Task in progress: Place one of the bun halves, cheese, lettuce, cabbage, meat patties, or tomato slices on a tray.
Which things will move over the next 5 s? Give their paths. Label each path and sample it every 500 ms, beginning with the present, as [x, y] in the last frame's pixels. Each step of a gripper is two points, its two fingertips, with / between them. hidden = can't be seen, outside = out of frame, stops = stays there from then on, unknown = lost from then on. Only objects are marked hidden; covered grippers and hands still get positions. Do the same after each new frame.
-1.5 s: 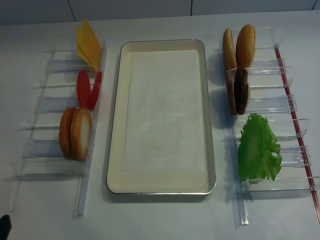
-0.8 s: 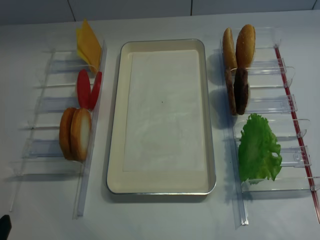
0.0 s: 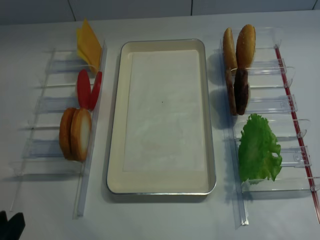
bun half with pale cut face: [81, 134] [81, 134] [81, 134] [81, 134] [81, 134] [81, 134] [81, 134] [81, 134] [81, 134] [82, 132] [84, 126]
brown bun half: [69, 134] [69, 134] [69, 134] [69, 134] [69, 134] [69, 134] [69, 134] [69, 134] [69, 134] [69, 134] [77, 134]
black robot gripper: [3, 211]/[21, 213] [21, 182]/[40, 183] [39, 152]/[60, 153] [57, 122]/[79, 124] [65, 122]/[90, 124] [65, 124]/[90, 127] [65, 123]/[90, 126] [68, 128]/[92, 131] [69, 129]/[85, 132] [70, 127]/[82, 130] [70, 120]/[82, 123]

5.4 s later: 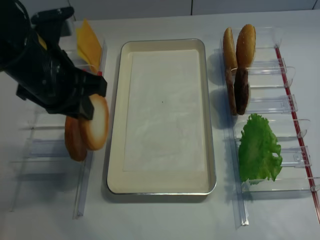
bun half with pale cut face: [94, 122] [126, 120] [150, 123] [159, 124] [166, 125] [167, 125] [165, 131] [163, 136] stops
black robot gripper: [79, 118]/[90, 119] [109, 118]/[120, 117] [133, 121]/[143, 119] [144, 122]/[153, 120] [152, 123]/[161, 120] [152, 125]/[161, 122] [147, 134]/[158, 128] [139, 138]/[154, 132] [127, 115]/[145, 111] [93, 102]/[113, 103] [59, 134]/[77, 133]

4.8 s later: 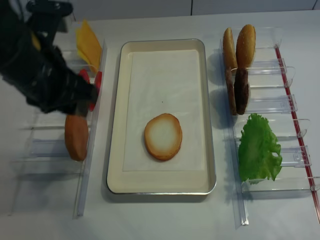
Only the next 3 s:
black robot gripper: [65, 113]/[85, 116] [48, 179]/[61, 168] [30, 222]/[43, 212] [14, 221]/[37, 232] [9, 225]/[30, 239] [13, 222]/[35, 236] [15, 220]/[37, 235]

